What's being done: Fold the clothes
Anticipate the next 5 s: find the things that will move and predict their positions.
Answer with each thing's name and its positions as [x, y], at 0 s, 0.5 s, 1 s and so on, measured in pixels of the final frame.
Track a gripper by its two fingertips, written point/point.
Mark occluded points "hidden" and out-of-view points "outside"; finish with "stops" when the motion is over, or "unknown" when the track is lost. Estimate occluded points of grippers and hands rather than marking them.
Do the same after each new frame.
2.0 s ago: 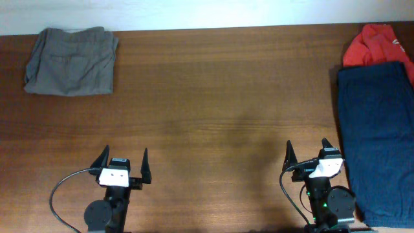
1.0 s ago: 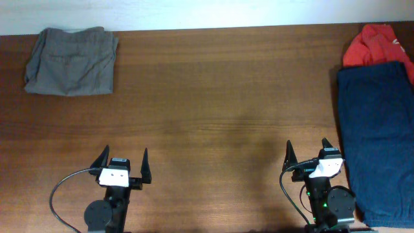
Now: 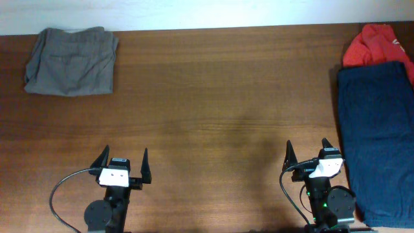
navy blue shorts: [379, 144] [379, 144] [379, 144] [379, 144] [379, 144] [379, 144] [380, 143] [375, 138] [332, 124] [244, 134] [208, 138]
robot's right gripper: [290, 141]/[324, 139] [258, 165]/[274, 149] [280, 145]/[305, 126] [315, 60]/[355, 60] [332, 78]/[365, 75] [338, 92]/[364, 91] [357, 83]/[363, 83] [372, 74]/[372, 74] [273, 46]/[274, 46] [162, 113]/[193, 97] [305, 93]/[342, 98]

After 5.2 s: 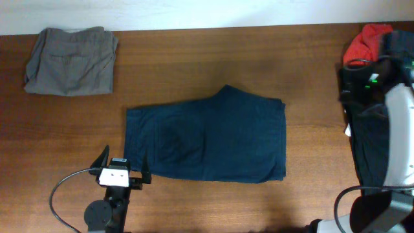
navy blue shorts: [208, 138] [208, 138] [208, 138] [208, 138] [207, 138] [200, 138] [190, 137] [208, 138] [210, 138] [212, 140] [215, 144]
robot's left gripper: [106, 146]/[142, 148] [124, 140]/[158, 153] [98, 108]/[134, 107] [110, 133]/[137, 127] [126, 144]/[146, 137] [128, 145]/[128, 145] [132, 118]/[132, 118] [210, 128]/[210, 128] [219, 141]/[225, 143] [234, 167]/[234, 167] [231, 145]/[231, 145]
robot's right gripper: [349, 99]/[386, 114] [383, 109]/outside stops

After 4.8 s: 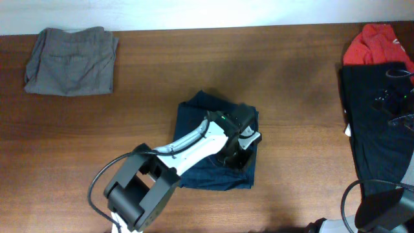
navy blue shorts: [215, 144] [215, 144] [215, 144] [215, 144] [214, 146] [213, 147] [213, 147] [213, 147] [213, 147] [209, 138] [171, 74]
robot's left gripper: [246, 168]/[246, 168] [235, 146]/[235, 146] [257, 161]/[257, 161] [167, 128]/[181, 127] [184, 167]/[184, 167] [188, 174]/[189, 174] [198, 156]/[200, 156] [194, 126]/[198, 126] [141, 129]/[173, 127] [183, 150]/[186, 149] [142, 70]/[142, 70]

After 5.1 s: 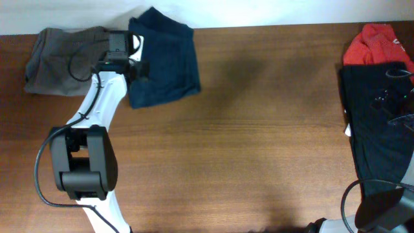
navy blue shorts: [163, 61] [126, 46] [111, 42] [104, 41] [96, 44] [90, 50] [86, 54] [83, 55] [80, 56] stops
robot's left gripper: [134, 64]/[135, 64] [91, 46]/[91, 46] [80, 41]/[80, 41] [75, 38]/[75, 38] [59, 45]/[60, 45] [34, 52]/[49, 51] [67, 73]/[67, 73] [35, 65]/[48, 61] [78, 110]/[78, 110] [95, 96]/[95, 96] [91, 103]/[115, 88]

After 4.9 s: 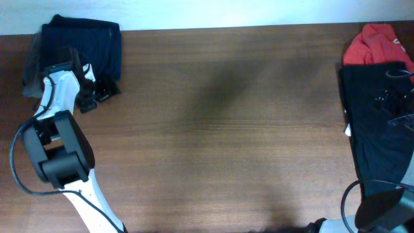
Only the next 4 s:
robot's left gripper: [94, 105]/[118, 91] [87, 146]/[117, 126] [99, 151]/[132, 139] [116, 144]/[150, 148] [105, 148]/[140, 147] stops
robot's right gripper: [382, 109]/outside [382, 109]/outside [382, 109]/outside [382, 109]/outside [382, 109]/outside [373, 98]/[413, 121] [344, 148]/[389, 157] [295, 138]/[326, 139] [291, 141]/[326, 139]

